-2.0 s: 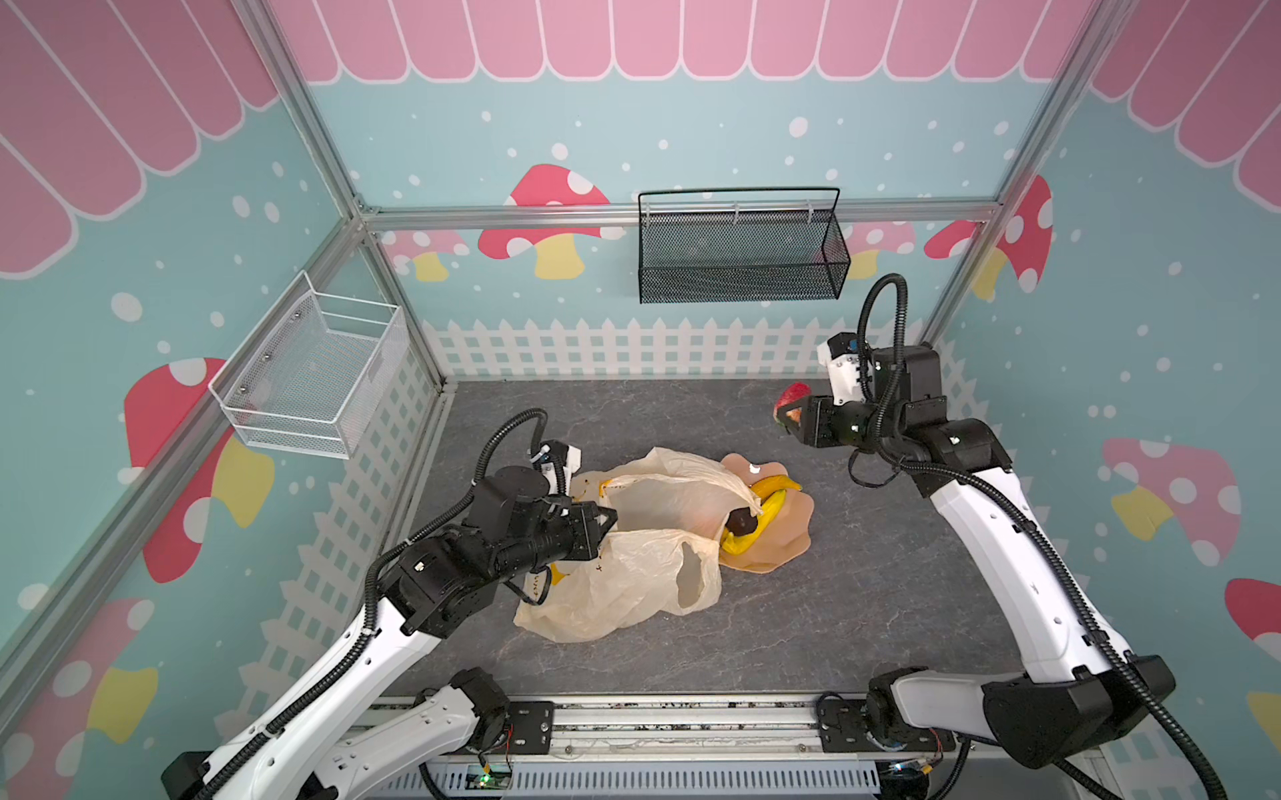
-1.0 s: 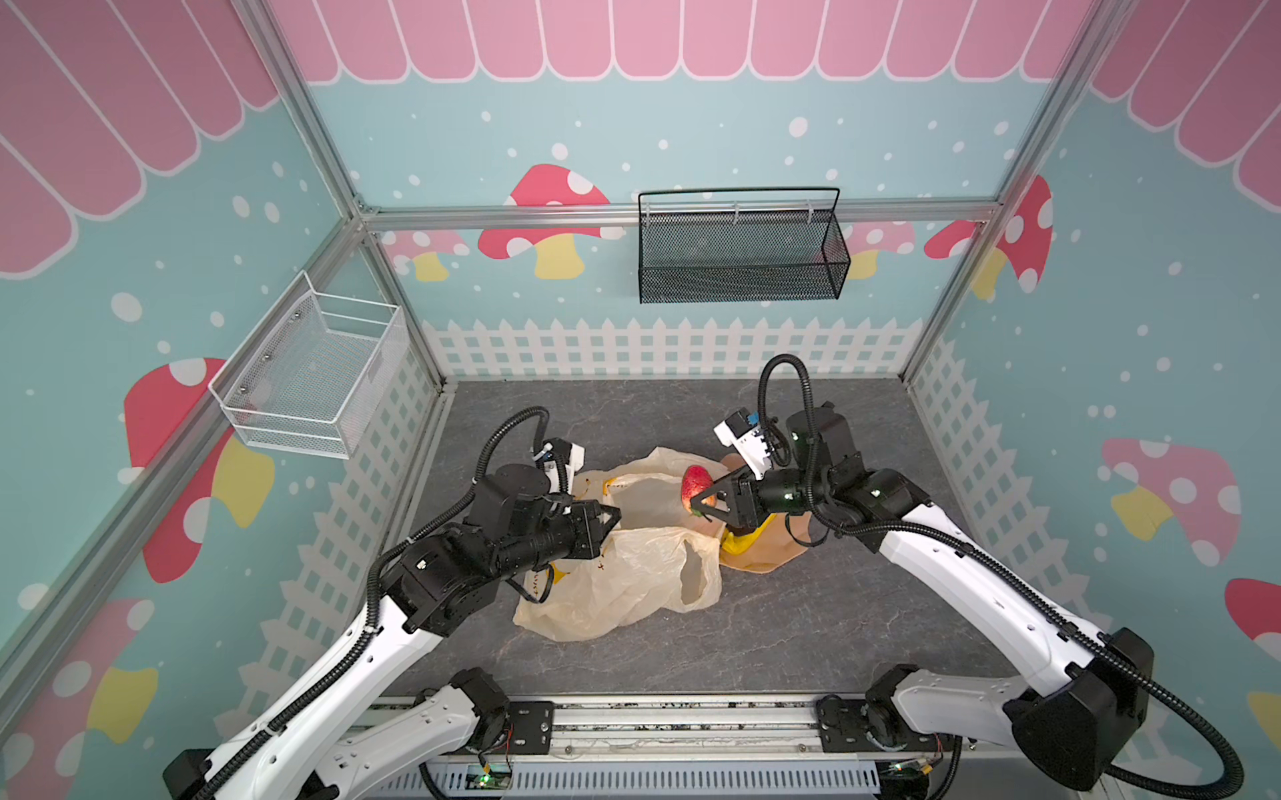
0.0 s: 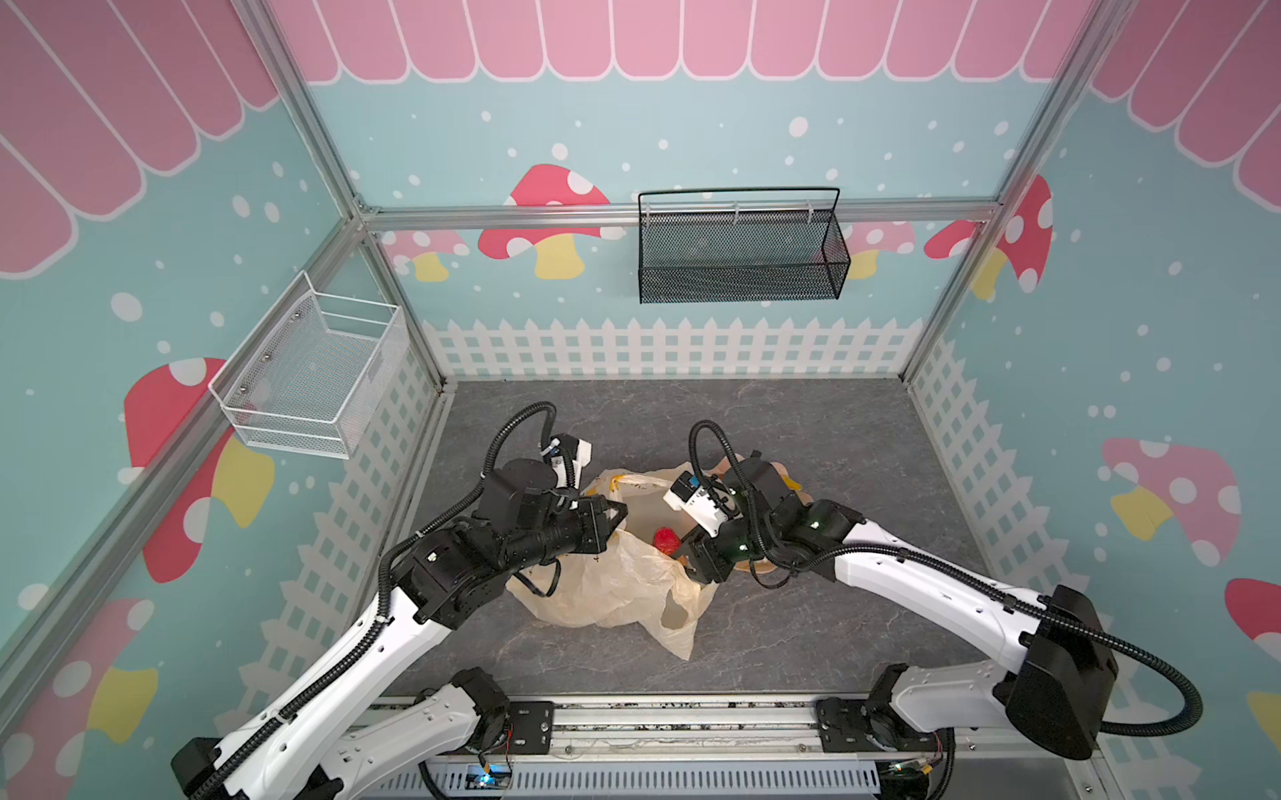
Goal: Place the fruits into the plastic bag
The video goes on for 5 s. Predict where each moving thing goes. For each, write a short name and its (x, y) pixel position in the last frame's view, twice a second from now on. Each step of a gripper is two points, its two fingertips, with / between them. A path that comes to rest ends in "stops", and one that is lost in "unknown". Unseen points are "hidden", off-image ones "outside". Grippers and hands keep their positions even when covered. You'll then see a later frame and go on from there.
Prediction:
dark purple round fruit: hidden hidden hidden hidden hidden (743, 518) (744, 516) (745, 514) (747, 511) (750, 497) (753, 465)
robot's left gripper: (625, 510)/(625, 510) (628, 508)/(628, 508) (615, 504)/(615, 504) (599, 503)/(599, 503) stops
robot's right gripper: (665, 565)/(678, 549) (647, 566)/(660, 551) (633, 565)/(653, 541) (630, 556)/(651, 528) (643, 527)/(665, 494) (718, 445)/(751, 429) (743, 498)/(780, 498) (735, 513)/(767, 512) (730, 523)/(757, 520) (732, 522)/(754, 519) (737, 495)/(760, 492)

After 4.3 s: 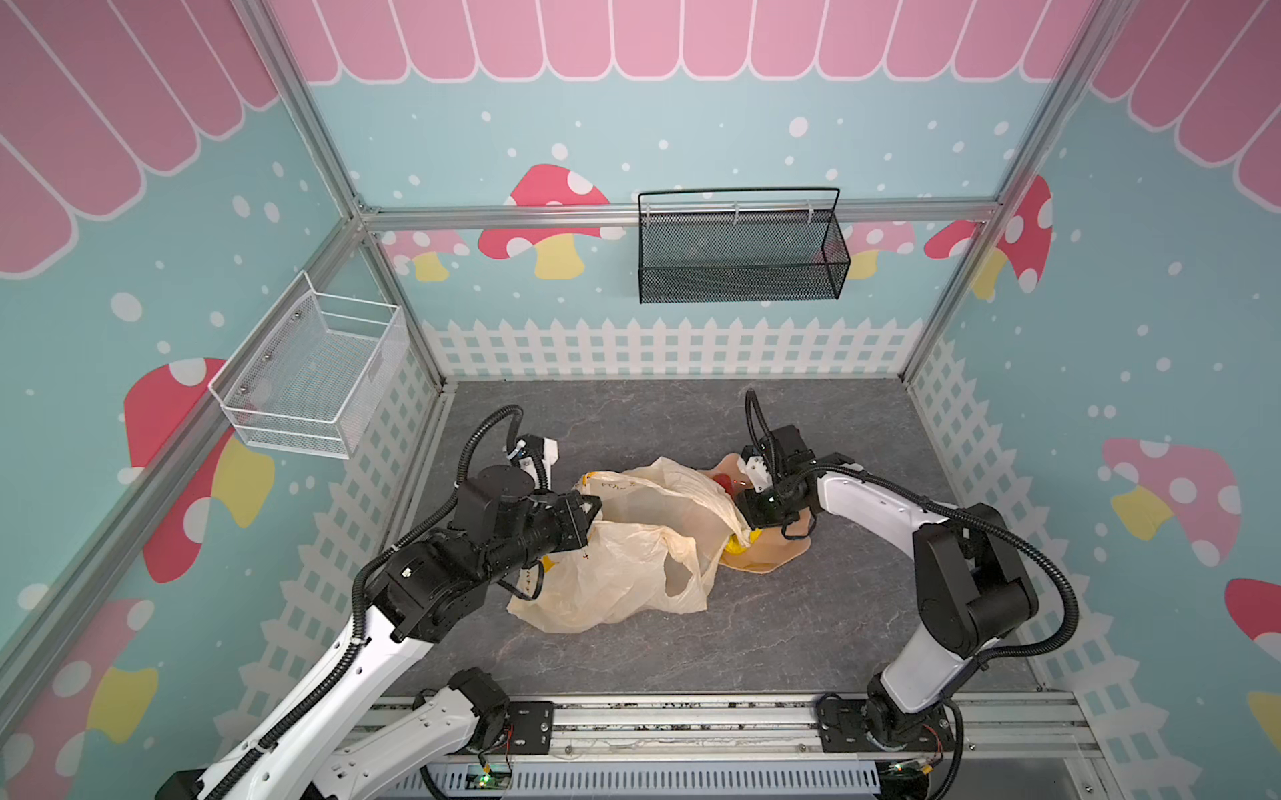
dark purple round fruit: (749, 510) (751, 478) (754, 446) (746, 422) (697, 434) (670, 465) (663, 506) (660, 534) (656, 546) (651, 552) hidden
robot's right gripper: (731, 522)/(754, 519) (735, 517)/(756, 514) (739, 448)/(763, 444) (743, 424)/(767, 420) (677, 448)/(691, 435) (662, 480)/(675, 462) (657, 521)/(673, 501) (660, 553)/(674, 530) (651, 568)/(666, 544) (650, 574)/(666, 551) (635, 584)/(649, 561)

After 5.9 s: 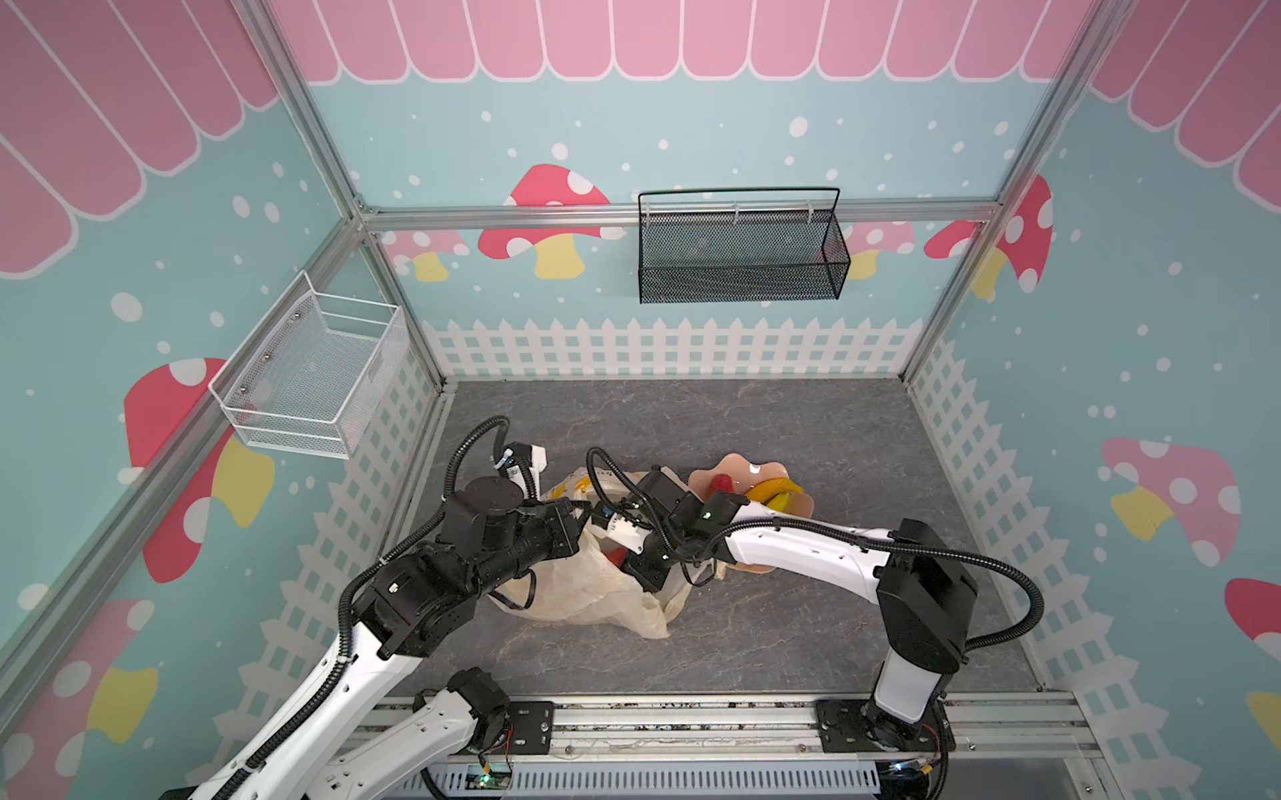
red strawberry with green leaves: (721, 488) (721, 488) hidden hidden (721, 488) (721, 488) (722, 487) (723, 486) (724, 465) (726, 432) (700, 435)
robot's right gripper: (612, 590)/(629, 558) (616, 575)/(635, 539) (635, 552)/(655, 514) (656, 500)/(683, 465) (710, 470)/(746, 461) (710, 495)/(744, 490) (712, 490)/(740, 486) (711, 495)/(733, 493) (713, 491)/(730, 489) (716, 427)/(734, 425) (711, 408)/(728, 404)

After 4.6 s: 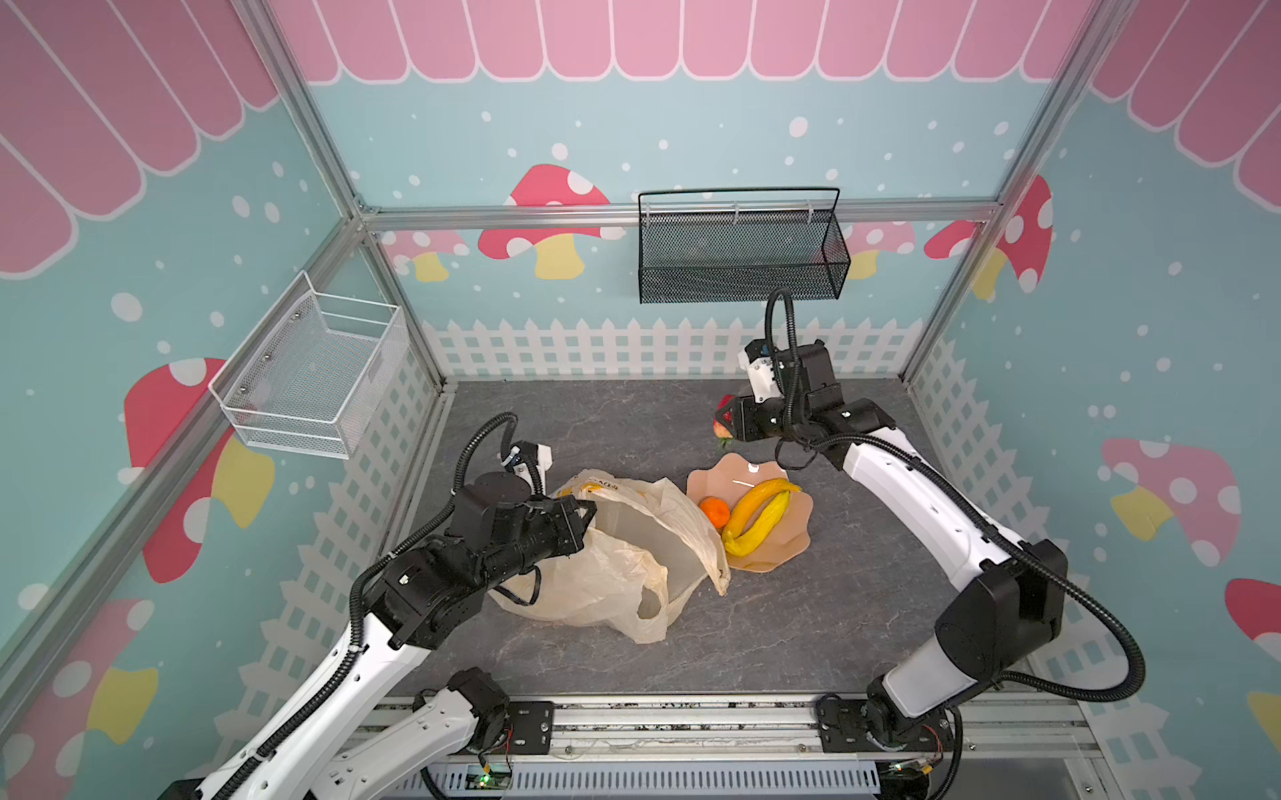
red strawberry with green leaves: (729, 418) (693, 439) (657, 461) (650, 525) (663, 554) (665, 564) (653, 562) hidden (653, 580) hidden hidden
robot's right gripper: (719, 415)/(737, 412) (701, 410)/(717, 405) (649, 463)/(658, 445) (644, 540)/(653, 520) (659, 562)/(669, 543) (663, 575)/(673, 555) (646, 578)/(655, 559) (628, 588)/(639, 563) (623, 581)/(640, 543) (645, 558)/(665, 513) (689, 485)/(719, 453)

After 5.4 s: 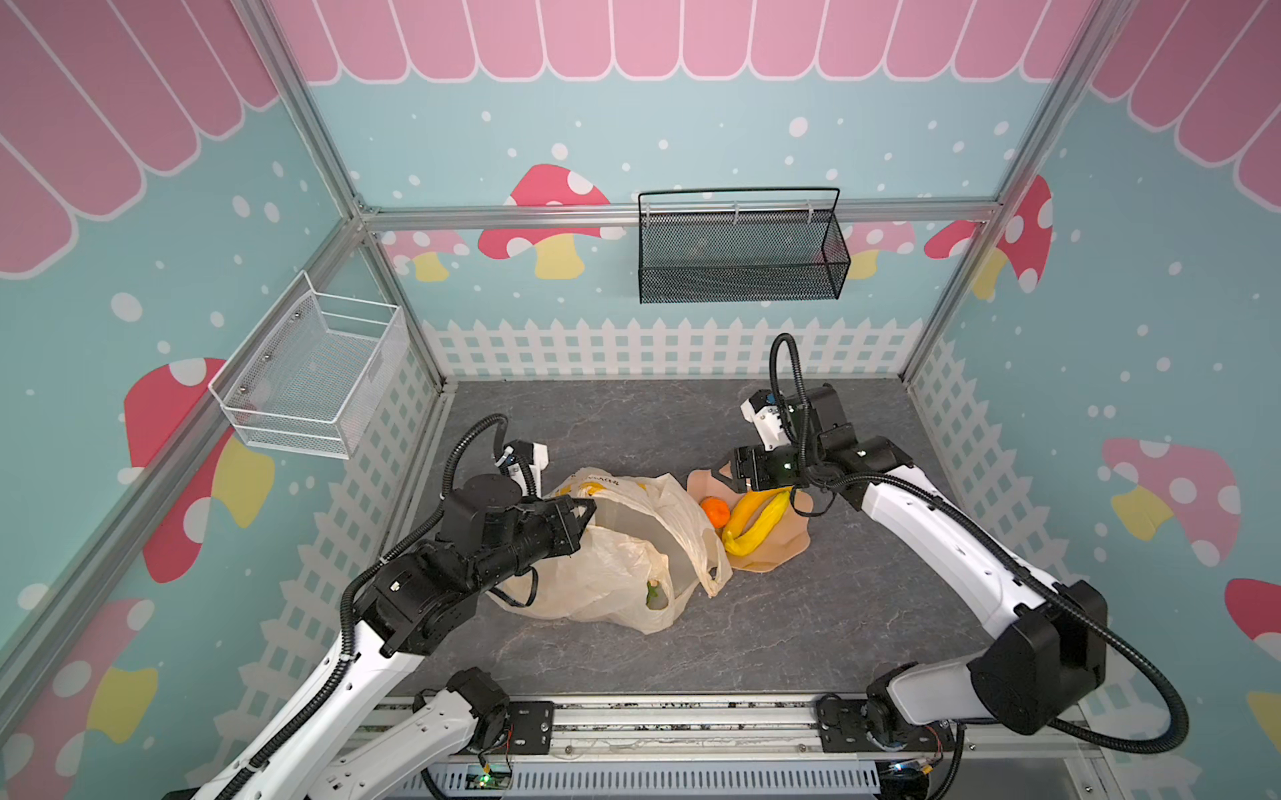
orange: (713, 514) (714, 513) (717, 511) (719, 508) (722, 476) (725, 429) (692, 432) (665, 473) (659, 524) (659, 549) (660, 561)
robot's right gripper: (713, 472)/(747, 467) (705, 502)/(738, 501) (704, 509)/(734, 506) (706, 509)/(729, 507) (709, 483)/(731, 480) (726, 419)/(751, 415) (677, 435)/(692, 422) (653, 476)/(666, 456) (652, 535)/(668, 513) (654, 565)/(670, 542) (659, 577)/(675, 554)

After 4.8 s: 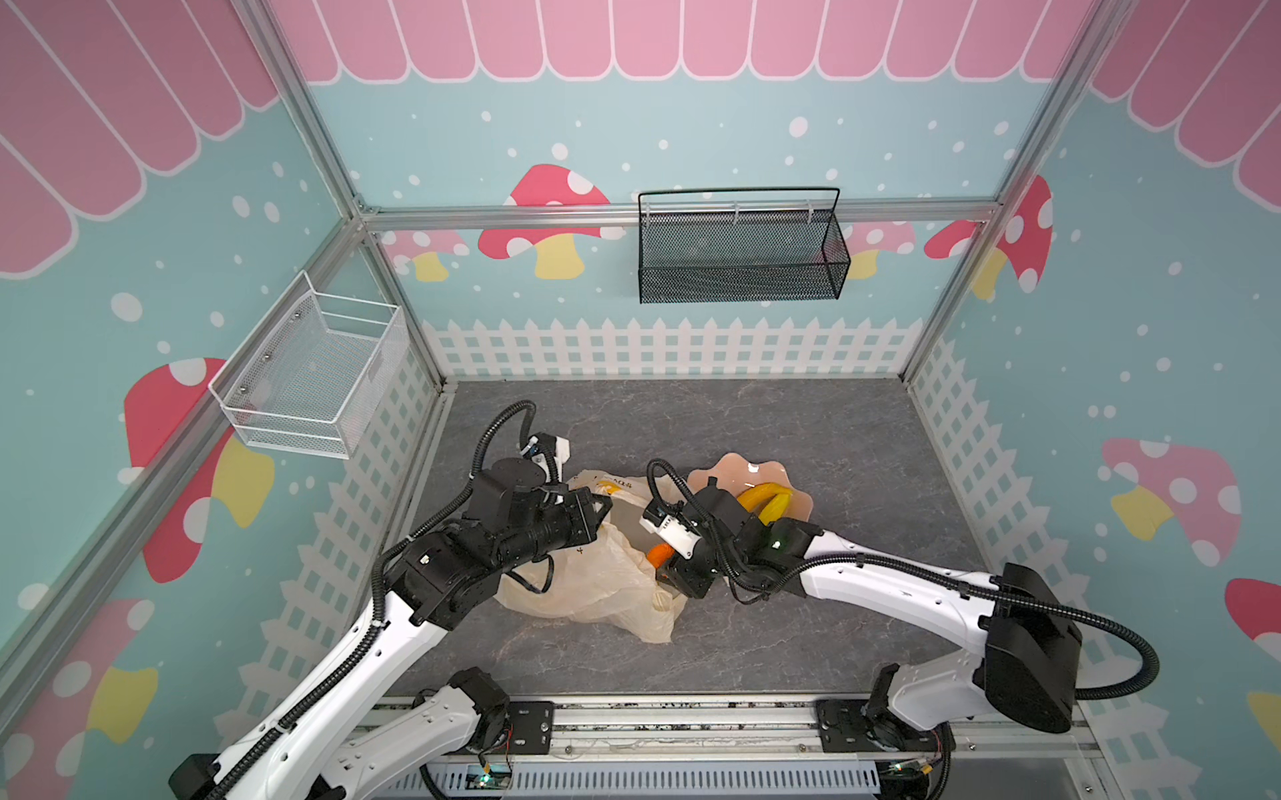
robot's right gripper: (657, 574)/(673, 550) (655, 584)/(670, 559) (649, 595)/(663, 569) (602, 589)/(615, 565) (589, 601)/(605, 568) (596, 596)/(614, 560) (626, 590)/(645, 551) (655, 537)/(680, 504) (731, 497)/(765, 498) (746, 520)/(775, 521) (749, 526)/(775, 526)

